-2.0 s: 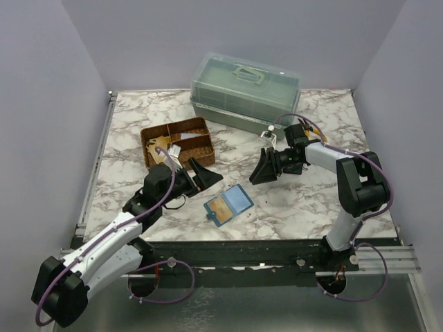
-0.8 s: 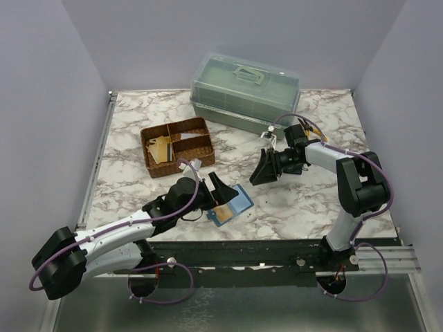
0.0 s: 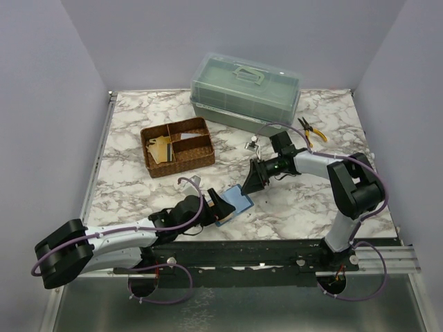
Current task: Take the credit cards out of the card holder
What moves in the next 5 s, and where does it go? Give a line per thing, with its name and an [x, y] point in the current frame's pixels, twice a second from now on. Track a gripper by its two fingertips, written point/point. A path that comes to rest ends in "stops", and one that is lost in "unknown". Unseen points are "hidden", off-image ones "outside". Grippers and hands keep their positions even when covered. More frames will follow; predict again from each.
robot's left gripper: [220, 214]/[234, 208] [215, 213]/[226, 206] [211, 213]/[223, 205] [201, 216]/[213, 207] [204, 209]/[214, 201] [209, 210]/[218, 202] [207, 212]/[219, 204] [206, 213]/[220, 202] [205, 212]/[218, 202] stops
robot's right gripper: [242, 193]/[241, 191] [235, 201]/[236, 201] stops

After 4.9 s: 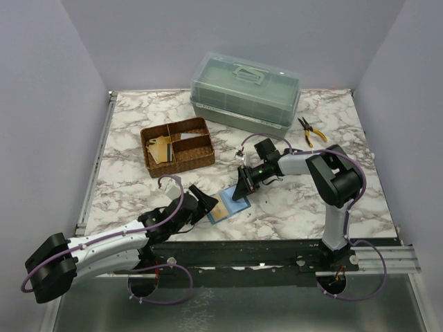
robot's right gripper: [233, 199]/[234, 199] [233, 199]/[234, 199] [233, 199]/[234, 199] [232, 199]/[234, 199] [232, 199]/[234, 199] [232, 199]/[234, 199] [232, 199]/[234, 199] [231, 200]/[233, 199] [230, 200]/[232, 200] [226, 205]/[227, 205] [226, 205]/[228, 205]

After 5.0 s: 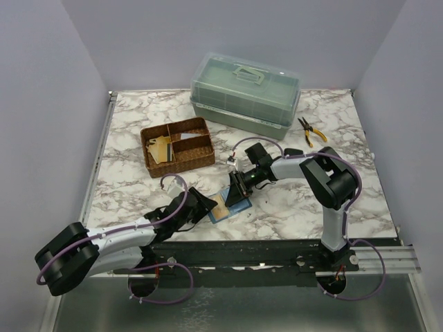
blue card holder: [228, 204] [229, 204] [231, 204] [231, 204] [231, 204] [231, 202] [228, 197] stops
gold credit card: [219, 207] [219, 207] [220, 205] [220, 205] [221, 205] [221, 203] [221, 198] [224, 196] stops
robot's left gripper: [209, 209]/[216, 203] [210, 208]/[217, 202] [213, 206]/[219, 201] [216, 205]/[219, 203] [216, 207]/[221, 202] [220, 202]/[220, 202] [219, 198]/[219, 198] [223, 197]/[223, 197] [223, 195]/[223, 195] stops
robot's right gripper: [226, 205]/[228, 205] [225, 206]/[227, 206] [226, 206]/[228, 206] [227, 205]/[229, 206] [227, 205]/[229, 206] [230, 200]/[232, 201] [231, 195]/[232, 196] stops

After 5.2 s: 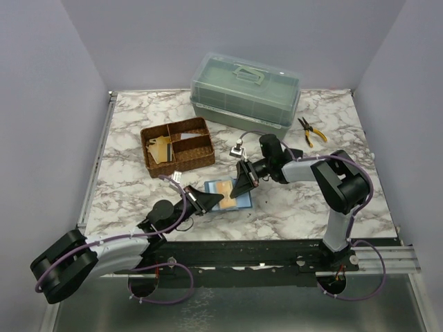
blue card holder: [228, 194] [223, 198] [219, 201] [215, 204] stops
gold credit card: [226, 194] [227, 192] [230, 190] [233, 188] [233, 188] [234, 188] [234, 188] [234, 188] [233, 188] [221, 179] [183, 155]
robot's left gripper: [222, 194]/[222, 194] [217, 191]/[217, 191] [215, 192]/[215, 192] [213, 197]/[213, 197] [212, 202]/[212, 202] [219, 201]/[223, 199] [215, 196]/[222, 192] [216, 194]/[225, 188] [229, 192]/[234, 190] [231, 186]/[231, 186] [191, 159]/[191, 159]
robot's right gripper: [232, 196]/[232, 196] [235, 193]/[235, 193] [235, 193]/[235, 193] [237, 191]/[237, 191] [237, 191]/[237, 191] [238, 191]/[238, 191] [238, 191]/[238, 191] [238, 191]/[238, 191] [239, 191]/[238, 191] [239, 189]/[238, 189] [243, 181]/[242, 181]

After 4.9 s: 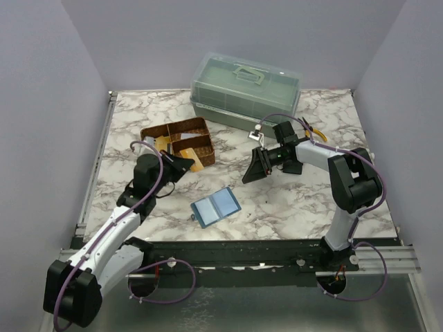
blue card holder: [216, 207] [216, 207] [216, 207] [216, 207] [216, 207] [216, 207] [216, 207] [217, 207] [219, 206] [224, 204] [226, 203]
gold credit card: [192, 160] [158, 140] [160, 147] stops
robot's left gripper: [193, 161]/[193, 161] [159, 139]/[159, 139] [156, 140]/[158, 139] [138, 138]/[154, 126] [183, 167]/[194, 155] [210, 203]/[226, 194] [196, 211]/[212, 202] [199, 211]/[207, 206] [208, 201]/[208, 201] [219, 196]/[224, 192] [200, 189]/[212, 184]
robot's right gripper: [243, 181]/[242, 180] [243, 181]/[243, 180] [244, 181]/[243, 179] [244, 181]/[243, 180] [245, 183]/[244, 180] [241, 189]/[240, 186] stops

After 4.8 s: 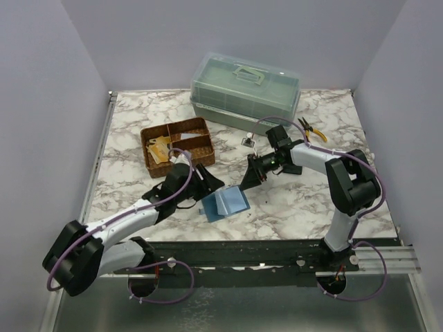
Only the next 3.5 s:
robot's left gripper: [214, 189]/[223, 183] [191, 211]/[204, 204] [194, 207]/[209, 200] [194, 153]/[210, 144] [184, 130]/[204, 126] [180, 130]/[200, 127] [180, 132]/[200, 128] [179, 134]/[199, 131]
robot's right gripper: [240, 189]/[240, 187] [239, 190]/[241, 188] [240, 191]/[242, 188] [276, 146]/[285, 134] [303, 121]/[322, 112] [310, 113]/[331, 110] stops

